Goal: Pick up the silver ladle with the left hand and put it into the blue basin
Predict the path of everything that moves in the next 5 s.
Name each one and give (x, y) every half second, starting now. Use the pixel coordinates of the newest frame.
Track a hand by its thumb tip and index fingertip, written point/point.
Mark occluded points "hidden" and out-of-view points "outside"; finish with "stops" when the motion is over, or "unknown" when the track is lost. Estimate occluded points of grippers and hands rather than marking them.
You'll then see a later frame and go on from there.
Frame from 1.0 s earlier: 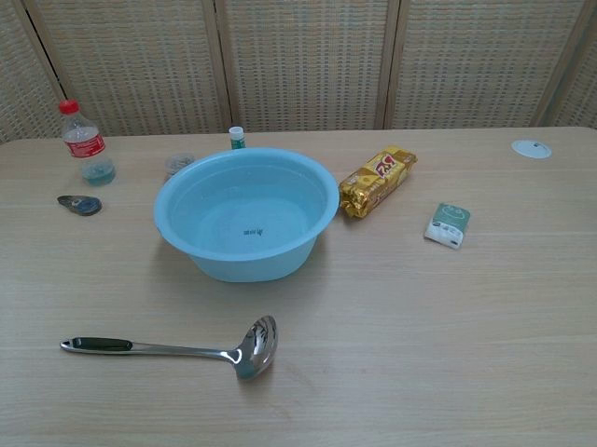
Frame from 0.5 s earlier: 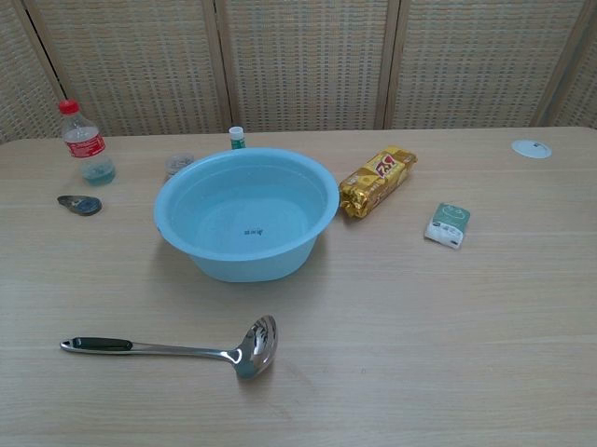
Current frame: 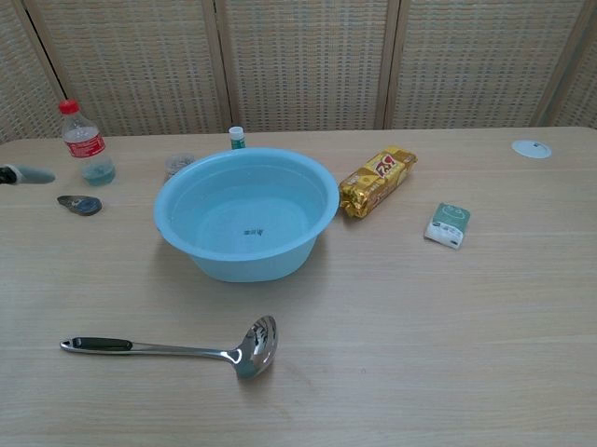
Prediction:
silver ladle with black handle: (179, 350) (179, 350) (179, 350) (179, 350) (179, 350) (179, 350) (179, 351) (178, 348) (179, 314) (185, 241) (211, 177)
left robot hand: (0, 275)/(54, 178) (49, 350)/(104, 269) (81, 352)/(107, 315) (93, 352)/(115, 320) (104, 356)/(122, 331) (111, 358)/(127, 336) (115, 360)/(129, 340) (116, 351)/(125, 335) (108, 307)/(117, 291) (112, 230)/(122, 215) (147, 157)/(155, 146)

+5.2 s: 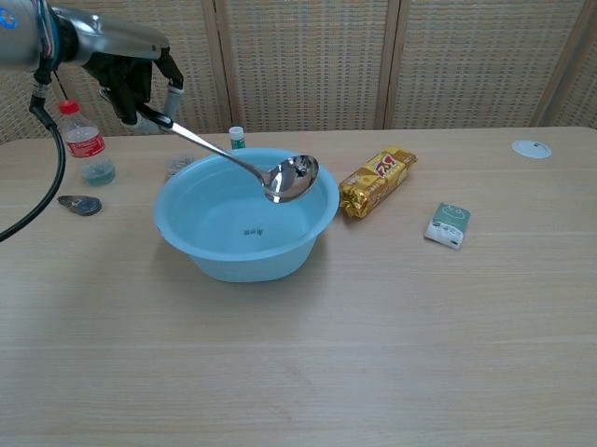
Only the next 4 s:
silver ladle with black handle: (221, 152) (218, 161) (221, 163) (225, 173) (237, 180) (244, 178) (232, 168) (216, 154) (201, 138)
left robot hand: (160, 128)/(168, 118) (166, 137)/(175, 128) (174, 137)/(183, 128) (180, 141)/(190, 131) (190, 150)/(200, 139) (194, 150)/(204, 140) (180, 140)/(190, 131) (160, 127)/(171, 117) (143, 111)/(154, 102)

